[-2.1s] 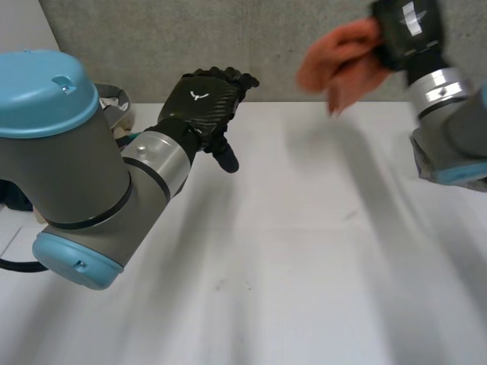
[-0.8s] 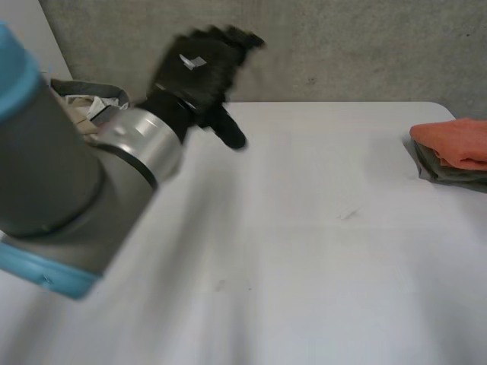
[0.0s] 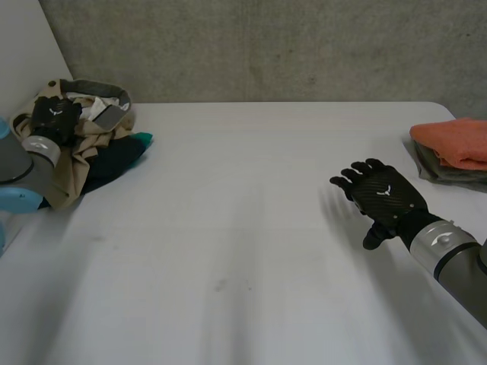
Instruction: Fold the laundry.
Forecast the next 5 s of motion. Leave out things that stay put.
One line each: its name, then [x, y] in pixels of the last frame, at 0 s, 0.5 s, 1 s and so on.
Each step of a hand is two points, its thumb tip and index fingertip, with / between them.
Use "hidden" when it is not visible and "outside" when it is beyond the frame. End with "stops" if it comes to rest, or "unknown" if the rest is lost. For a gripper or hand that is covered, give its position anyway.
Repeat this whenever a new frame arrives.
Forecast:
khaki shorts: [72, 137] [222, 176] [247, 188] [263, 193] [264, 199] [268, 218] [268, 216] [270, 215] [272, 215] [275, 218] [278, 238]
dark navy shorts: [72, 169] [68, 150] stops
left robot hand: [77, 137]/[79, 109] [272, 166]/[286, 137] [225, 224]/[240, 175] [214, 250]/[226, 199] [231, 231]/[241, 196] [207, 217]/[223, 186] [177, 266]/[194, 216] [177, 247]/[192, 200] [184, 211]/[198, 173] [190, 196]/[203, 166] [192, 265]/[203, 241]
right robot hand: [368, 246]/[332, 180] [390, 227]/[360, 159] [364, 244]/[340, 176] [349, 241]/[333, 188] [349, 221]/[337, 193] [346, 217]/[330, 198] [349, 219]/[333, 195] [357, 208]/[341, 185] [366, 194]/[350, 173] [375, 192]/[359, 172] [387, 241]/[366, 218]

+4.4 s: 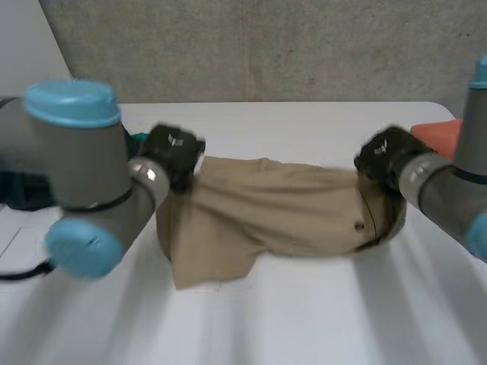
khaki shorts: [274, 214] [277, 234] [281, 254] [287, 255] [298, 226] [305, 208] [307, 209] [288, 202] [278, 215] [283, 222] [281, 221]
left robot hand: [190, 182]/[202, 151] [191, 252]/[203, 226] [193, 321]/[204, 301] [200, 318]/[210, 299] [217, 210]/[227, 181] [222, 155]/[234, 113] [209, 182]/[226, 121] [196, 204]/[215, 128] [223, 155]/[240, 71] [250, 242]/[264, 183] [250, 234]/[270, 168]
right robot hand: [373, 182]/[358, 163] [385, 231]/[365, 209] [396, 280]/[372, 254] [401, 283]/[377, 248] [395, 217]/[378, 168] [381, 180]/[367, 127] [354, 186]/[338, 146] [266, 221]/[250, 194] [300, 186]/[276, 103] [330, 240]/[304, 186] [317, 248]/[290, 189]

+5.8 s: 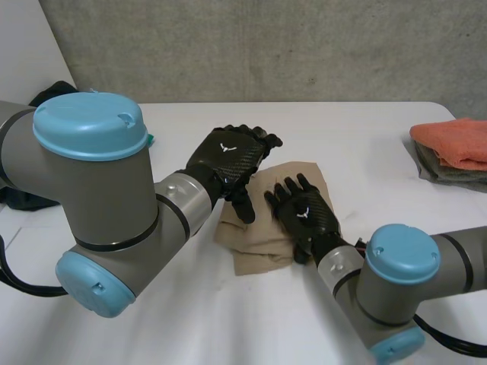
orange towel: [458, 143] [458, 143] [458, 147] [458, 151] stops
khaki shorts: [278, 218] [274, 192] [390, 150] [460, 127] stops
dark navy shorts: [68, 150] [68, 150] [68, 150] [68, 150] [68, 150] [68, 150] [127, 180] [201, 218] [245, 240] [245, 240] [256, 225]
left robot hand: [250, 221]/[280, 143] [250, 221]/[282, 144] [263, 222]/[297, 138] [275, 222]/[314, 132] [287, 221]/[334, 125] [133, 134]/[143, 54] [155, 168]/[167, 95] [230, 238]/[259, 167] [240, 282]/[274, 213] [152, 289]/[174, 221] [158, 256]/[173, 209]
right robot hand: [298, 259]/[267, 195] [295, 208]/[280, 175] outside outside outside [374, 163]/[351, 84] [380, 182]/[356, 105] [388, 205]/[363, 131] [384, 239]/[357, 171] [362, 291]/[330, 233] [372, 223]/[346, 184]

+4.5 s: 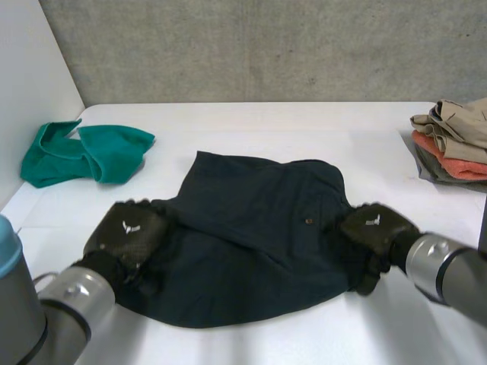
dark navy shorts: [245, 240] [256, 225] [260, 217] [257, 218] [254, 209] [247, 187] [244, 182] [247, 194] [252, 195] [263, 197] [274, 199]
left robot hand: [152, 289]/[174, 221] [158, 256]/[173, 209] [167, 225]/[176, 178] [172, 230]/[183, 171] [163, 221]/[177, 176] [154, 123]/[162, 86] [157, 79]/[160, 27] [160, 166]/[166, 101] [155, 249]/[168, 206] [176, 208]/[185, 170] [197, 168]/[203, 134]
right robot hand: [362, 291]/[330, 233] [372, 223]/[346, 184] [359, 175]/[335, 134] [325, 202]/[305, 144] [326, 225]/[313, 175] [347, 140]/[330, 100] [353, 101]/[336, 52] [339, 170]/[324, 111] [335, 236]/[318, 200] [343, 215]/[326, 182] [350, 193]/[334, 164]

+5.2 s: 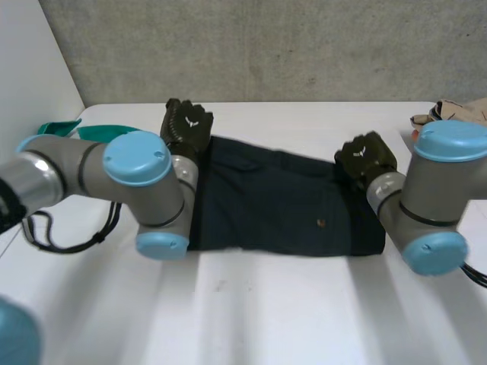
khaki shorts: [461, 130] [461, 130] [461, 130] [461, 130] [461, 130] [461, 130] [461, 130] [461, 130] [461, 130] [460, 136] [459, 140]
dark navy shorts: [279, 200] [284, 199] [289, 198] [286, 208] [264, 215] [264, 216] [261, 215] [256, 194] [407, 59] [459, 87] [464, 114]
left robot hand: [205, 151]/[210, 119] [202, 170]/[210, 122] [198, 189]/[209, 125] [191, 182]/[203, 103] [208, 198]/[217, 127] [228, 236]/[242, 175] [231, 213]/[255, 138] [232, 210]/[259, 131] [256, 193]/[292, 101] [281, 211]/[325, 116] [217, 169]/[244, 77]
right robot hand: [353, 185]/[337, 157] [368, 199]/[354, 174] [383, 214]/[371, 190] [320, 179]/[296, 134] [291, 201]/[263, 140] [302, 241]/[282, 186] [293, 258]/[265, 197] [285, 212]/[265, 174] outside outside outside

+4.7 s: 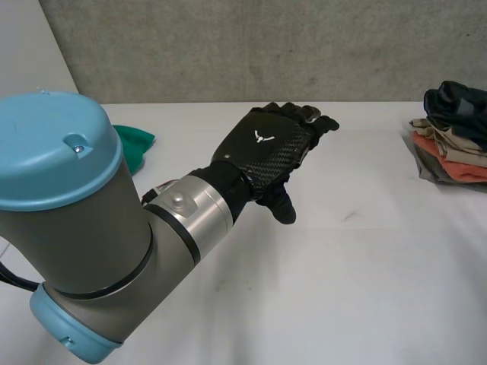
green towel: [87, 154] [87, 154] [91, 152] [99, 148] [245, 192] [251, 211] [248, 208] [245, 202] [244, 197] [249, 203] [248, 127]
left robot hand: [289, 221]/[336, 125] [176, 140]/[192, 50] [123, 117]/[126, 50] [116, 140]/[122, 109] [262, 195]/[274, 139] [171, 187]/[191, 137] [188, 196]/[204, 165] [197, 223]/[216, 195] [242, 215]/[261, 190] [221, 223]/[242, 186] [203, 90]/[215, 57]
right robot hand: outside outside outside [384, 230]/[355, 160] [413, 219]/[398, 147] [339, 266]/[317, 189] [305, 253]/[287, 211] [315, 225]/[295, 187] [326, 218]/[302, 173] [356, 223]/[330, 189] [357, 106]/[340, 65]

